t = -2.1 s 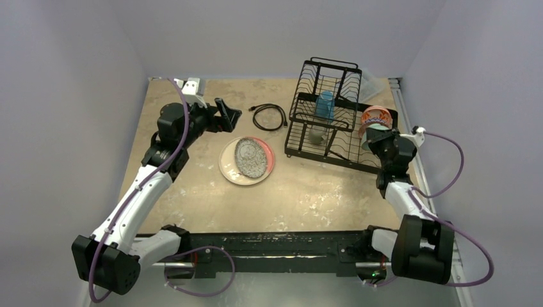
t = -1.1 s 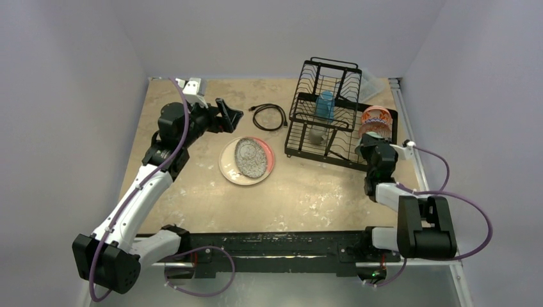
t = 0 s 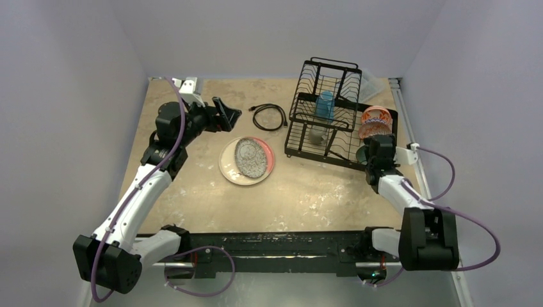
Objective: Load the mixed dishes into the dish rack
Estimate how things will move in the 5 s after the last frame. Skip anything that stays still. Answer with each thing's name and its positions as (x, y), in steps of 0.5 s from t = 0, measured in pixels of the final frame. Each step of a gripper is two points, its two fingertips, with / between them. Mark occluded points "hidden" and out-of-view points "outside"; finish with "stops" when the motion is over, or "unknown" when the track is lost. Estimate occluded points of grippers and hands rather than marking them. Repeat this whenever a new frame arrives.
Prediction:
gray speckled oval plate: (251, 159) (251, 159) (251, 159) (251, 159) (251, 159) (252, 156) (247, 140) (235, 122) (241, 121) (248, 118) (249, 112)
robot's left gripper: (219, 108)/(240, 111) (219, 108)/(239, 107) (227, 138)/(243, 129) (232, 143)/(243, 135) (235, 148)/(244, 143) (240, 148)/(241, 148) (230, 136)/(231, 135) (212, 117)/(213, 116) (219, 114)/(220, 114) (230, 113)/(230, 113) (230, 108)/(231, 108)
robot's right gripper: (371, 137)/(375, 153) (371, 122)/(386, 143) (366, 116)/(384, 133) (364, 118)/(381, 135) (362, 118)/(380, 135) (362, 118)/(380, 135) (363, 120)/(382, 136) (353, 117)/(372, 129) (321, 114)/(339, 112) (266, 134)/(285, 130) (262, 129)/(278, 131)

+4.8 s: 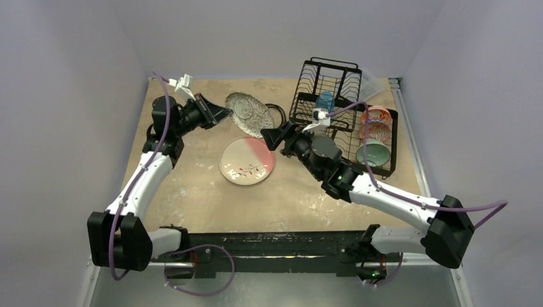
gray speckled oval plate: (250, 114) (248, 109) (248, 109) (248, 109) (248, 109) (248, 110) (275, 91) (319, 69) (336, 70) (333, 75) (330, 79)
robot's left gripper: (231, 110)/(231, 110) (231, 107)/(231, 107) (231, 107)/(231, 107) (231, 108)/(231, 107) (231, 108)/(231, 107) (230, 107)/(231, 107) (223, 102)/(229, 102) (233, 110)/(239, 110) (234, 114)/(241, 114) stops
robot's right gripper: (262, 130)/(279, 131) (258, 121)/(267, 122) (253, 116)/(260, 117) (252, 116)/(265, 118) (256, 110)/(265, 110) (255, 110)/(257, 110) (280, 98)/(282, 96) (338, 67)/(340, 66) (348, 70)/(350, 69) (341, 74)/(342, 72) (338, 78)/(339, 76)

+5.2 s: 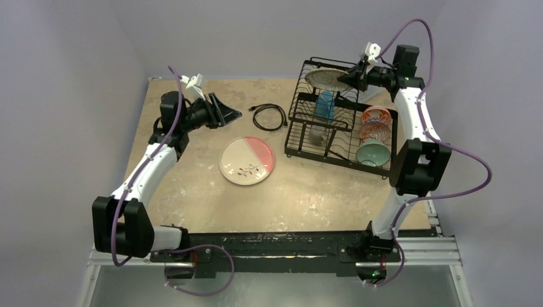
robot's left gripper: (234, 114)/(240, 113) (234, 113)/(240, 112) (234, 113)/(239, 112) (231, 115)/(237, 113) (225, 128)/(232, 123) (211, 156)/(221, 148) (176, 168)/(199, 156) (169, 154)/(196, 146) (163, 159)/(190, 150) (167, 160)/(194, 152) (171, 160)/(197, 153)
robot's right gripper: (338, 79)/(338, 77) (336, 81)/(339, 75) (324, 80)/(337, 57) (304, 88)/(321, 74) (277, 115)/(293, 103) (241, 168)/(261, 144) (232, 189)/(244, 166) (233, 187)/(241, 170) (239, 180)/(246, 167) (236, 182)/(242, 170) (235, 184)/(240, 173)

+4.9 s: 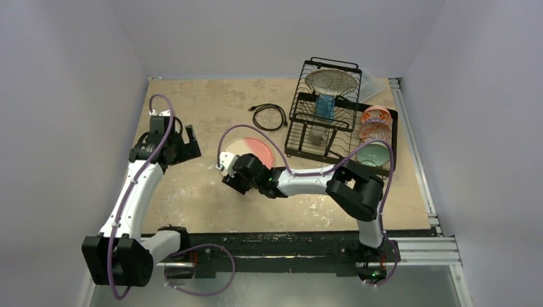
cream and pink round plate: (247, 161) (248, 162) (250, 163) (251, 165) (251, 165) (251, 165) (251, 165) (252, 165) (249, 165) (230, 161) (216, 149)
robot's left gripper: (170, 160)/(197, 153) (180, 162)/(205, 155) (195, 163)/(217, 156) (217, 166)/(231, 157) (219, 169)/(232, 159) (229, 174)/(237, 165) (233, 171)/(237, 166) (235, 170)/(239, 163) (234, 166)/(235, 165) (216, 164)/(218, 163) (198, 153)/(201, 152)
robot's right gripper: (235, 183)/(241, 172) (237, 186)/(240, 179) (239, 185)/(239, 184) (235, 183)/(235, 182) (233, 183)/(234, 182) (233, 184)/(234, 183) (233, 183)/(234, 182) (232, 182)/(233, 181) (230, 179)/(231, 177) (229, 173)/(239, 160) (247, 153)/(263, 139)

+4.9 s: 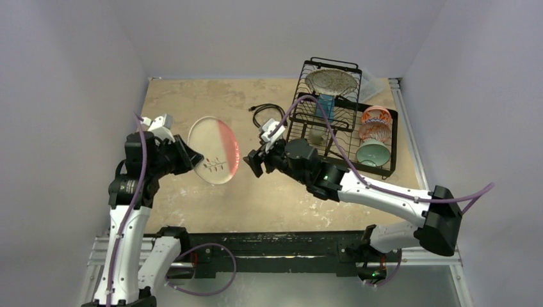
cream and pink round plate: (213, 150) (237, 143) (248, 146) (256, 139) (268, 124) (308, 71) (334, 65) (336, 76) (334, 79) (333, 81) (333, 85)
robot's left gripper: (199, 156)/(202, 156) (216, 144)/(218, 145) (225, 149)/(226, 150) (229, 150)/(230, 151) (213, 141)/(225, 144) (198, 135)/(216, 138) (199, 147)/(217, 149) stops
robot's right gripper: (245, 157)/(260, 142) (272, 113)/(292, 101) (263, 138)/(265, 131) (261, 147)/(260, 146) (277, 127)/(277, 127) (316, 74)/(317, 72) (346, 68)/(348, 65) (345, 79)/(347, 76) (342, 82)/(343, 79) (341, 84)/(342, 81) (342, 87)/(342, 84)

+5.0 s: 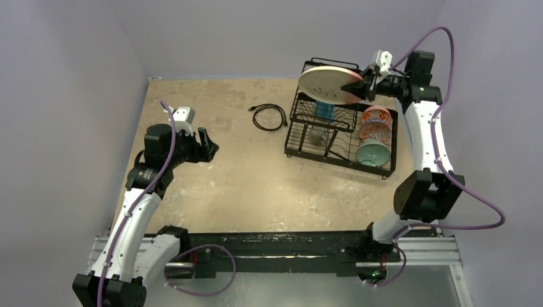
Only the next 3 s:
robot's left gripper: (200, 144)/(217, 146) (201, 144)/(218, 146) (201, 144)/(218, 146) (201, 144)/(218, 146) (203, 145)/(219, 147) (203, 145)/(220, 148) (167, 141)/(190, 149)
robot's right gripper: (342, 87)/(342, 83) (343, 87)/(344, 84) (336, 86)/(339, 80) (337, 82)/(344, 70) (341, 74)/(363, 56) (357, 80)/(384, 77) (376, 122)/(406, 124)

